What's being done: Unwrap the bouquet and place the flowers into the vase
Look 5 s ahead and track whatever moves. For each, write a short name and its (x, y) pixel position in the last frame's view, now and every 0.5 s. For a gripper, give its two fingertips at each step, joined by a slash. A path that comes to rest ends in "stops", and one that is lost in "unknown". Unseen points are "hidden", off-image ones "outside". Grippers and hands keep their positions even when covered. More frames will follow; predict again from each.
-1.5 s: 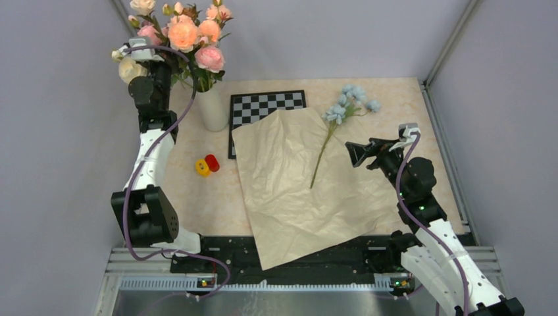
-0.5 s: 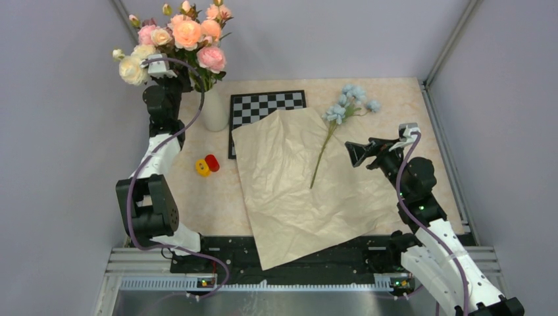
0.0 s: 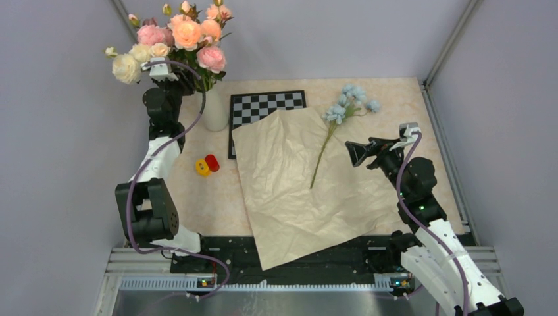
blue flower stem: (340, 124) (340, 124) (340, 124) (340, 124) (340, 124) (340, 124) (340, 124) (340, 124) (340, 124) (340, 121) (341, 109)
robot's left gripper: (180, 68)/(190, 67) (176, 68)/(194, 68) (175, 72)/(200, 71) (178, 90)/(203, 87) (202, 127)/(226, 124) (207, 137)/(231, 137) (203, 137)/(229, 138) (203, 138)/(228, 139) (203, 138)/(228, 139) (202, 138)/(228, 139) (213, 137)/(237, 139)
robot's right gripper: (348, 141)/(369, 137) (348, 141)/(369, 137) (349, 143)/(370, 139) (347, 144)/(369, 140) (341, 144)/(358, 145) (330, 145)/(344, 150) (322, 136)/(333, 141) (322, 140)/(329, 143) (322, 139)/(326, 141) (324, 138)/(326, 139) (328, 132)/(330, 133)

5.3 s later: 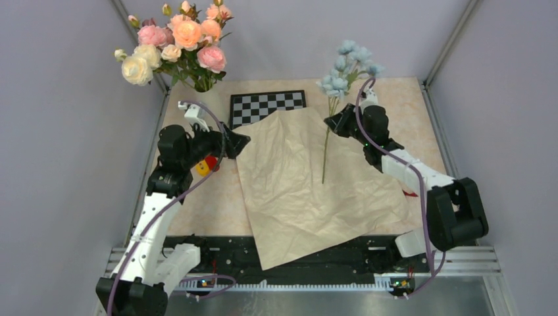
blue flower stem: (342, 98) (299, 90) (272, 97) (267, 101) (268, 102) (269, 96) (244, 70) (190, 48) (142, 43) (125, 43) (136, 42)
robot's left gripper: (230, 135)/(249, 137) (266, 125)/(274, 133) (280, 128)/(287, 135) (278, 126)/(281, 128) (279, 127)/(279, 127) (282, 128)/(282, 128) (256, 94)/(256, 94) (208, 61)/(208, 61) (161, 61)/(161, 61) (155, 60)/(155, 60) (162, 61)/(162, 61)
robot's right gripper: (325, 120)/(327, 121) (291, 127)/(292, 126) (273, 142)/(274, 140) (271, 146)/(272, 144) (271, 146)/(272, 144) (270, 148)/(278, 136) (284, 139)/(298, 125) (333, 126)/(351, 120) (346, 124)/(364, 122) stops

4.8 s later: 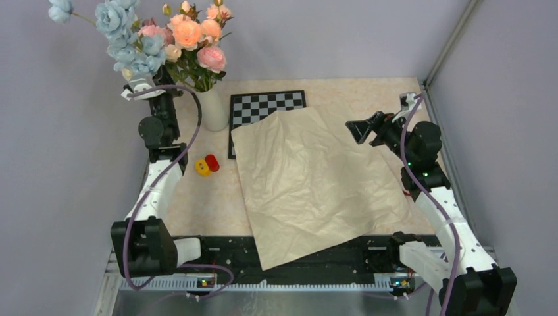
blue flower stem: (133, 42) (141, 42) (147, 43) (157, 50) (168, 57) (171, 61) (172, 63) (173, 65) stops
robot's left gripper: (160, 61)/(160, 61) (168, 62)/(168, 62) (173, 63)/(173, 63) (181, 67)/(181, 66) (191, 76)/(191, 76) (194, 79)/(194, 79) (190, 84)/(202, 82) (180, 89)/(205, 84) (177, 101)/(201, 93) (168, 123)/(190, 109) (154, 138)/(183, 127)
robot's right gripper: (348, 122)/(365, 120) (347, 121)/(365, 118) (347, 121)/(364, 118) (347, 120)/(363, 118) (346, 120)/(363, 118) (346, 120)/(362, 117) (346, 120)/(362, 117) (346, 121)/(362, 118) (349, 124)/(367, 122) (368, 123)/(392, 127) (388, 115)/(416, 119)

